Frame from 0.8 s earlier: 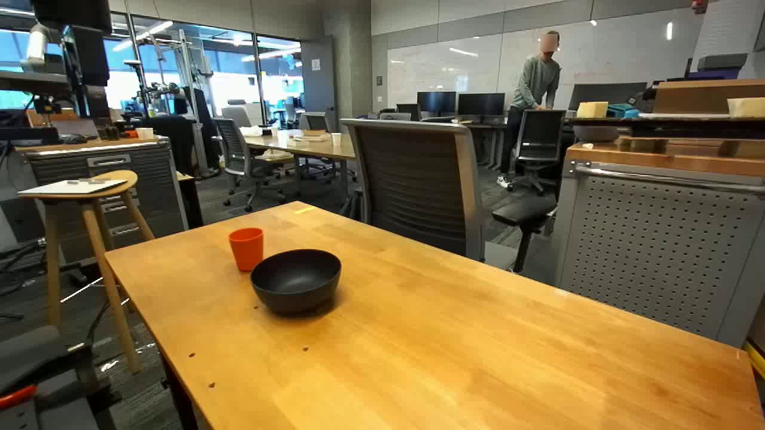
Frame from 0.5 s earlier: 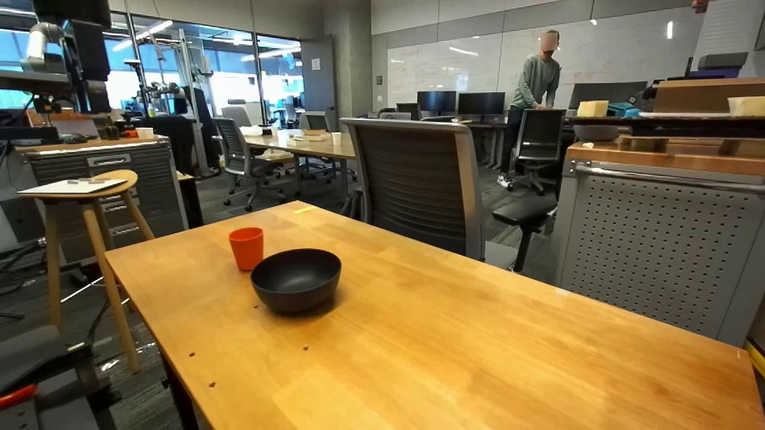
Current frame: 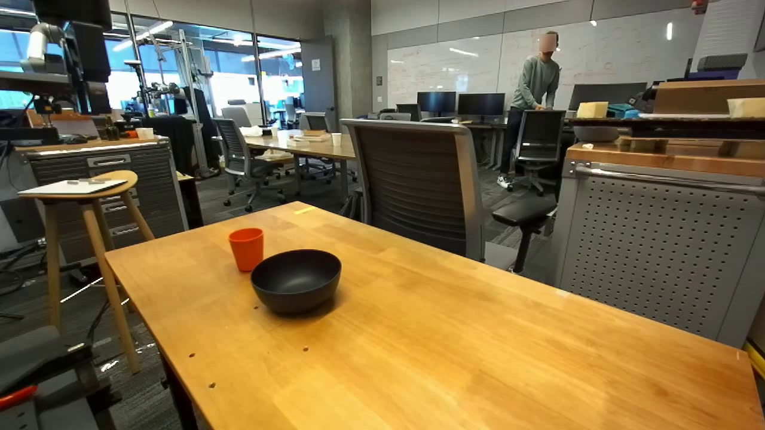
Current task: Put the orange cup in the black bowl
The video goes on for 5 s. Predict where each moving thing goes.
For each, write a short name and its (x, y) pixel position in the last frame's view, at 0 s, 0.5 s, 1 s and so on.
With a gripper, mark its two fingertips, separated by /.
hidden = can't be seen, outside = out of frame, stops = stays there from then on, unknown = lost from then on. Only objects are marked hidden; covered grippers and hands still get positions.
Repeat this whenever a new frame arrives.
orange cup: (246, 250) (246, 250) (246, 250) (246, 250) (246, 250) (246, 250) (247, 248) (250, 227) (250, 208) (245, 227) (264, 251)
gripper: (103, 112)/(93, 115) (167, 157)/(151, 153) (237, 205)/(219, 198) (265, 228)/(247, 220) (263, 244)/(247, 235) (253, 255)/(247, 250) (250, 252)/(250, 251) (260, 227)/(259, 226) (243, 199)/(244, 199) (232, 223)/(233, 223) (258, 250)/(259, 250)

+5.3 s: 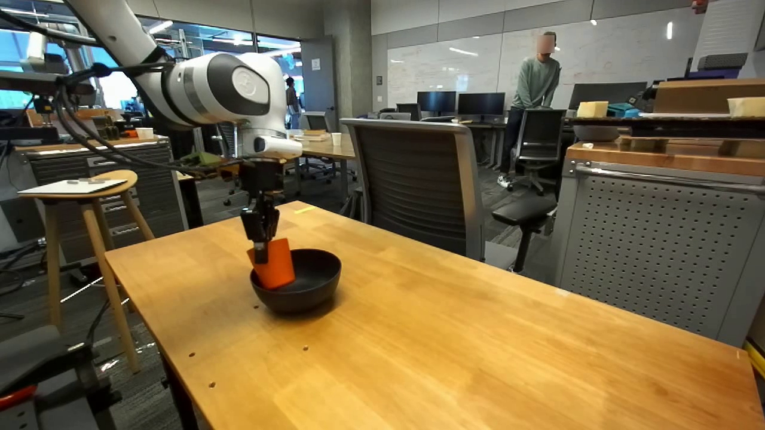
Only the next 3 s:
orange cup: (273, 264) (286, 263) (292, 258) (294, 258) (295, 259) (292, 260) (288, 260)
gripper: (264, 263)/(265, 262) (281, 266)/(281, 265) (290, 259)/(291, 258) (286, 263)/(289, 255) (275, 246)/(277, 231) (262, 197)/(256, 189) (230, 157)/(214, 156)

